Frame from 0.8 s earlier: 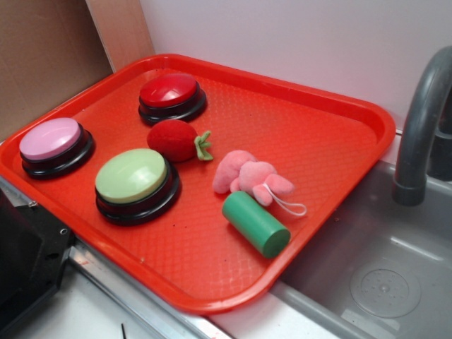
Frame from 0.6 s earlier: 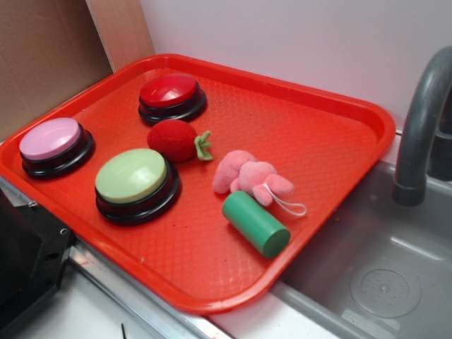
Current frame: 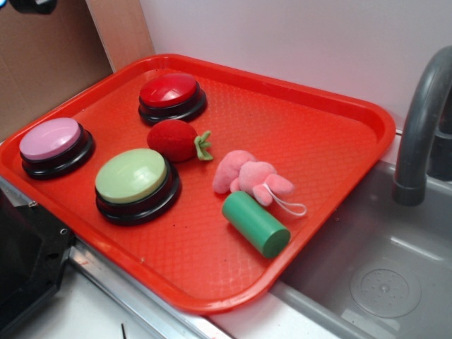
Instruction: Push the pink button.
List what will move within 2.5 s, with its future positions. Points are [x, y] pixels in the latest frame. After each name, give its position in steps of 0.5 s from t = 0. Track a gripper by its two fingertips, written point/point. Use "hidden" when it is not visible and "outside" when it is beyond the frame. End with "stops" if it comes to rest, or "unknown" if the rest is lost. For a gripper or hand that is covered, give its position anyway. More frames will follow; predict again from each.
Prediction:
robot's right gripper: [4, 12]/[44, 18] [7, 71]/[41, 84] [32, 123]/[59, 143] [43, 124]/[68, 146] [13, 83]/[44, 101] [3, 64]/[36, 81]

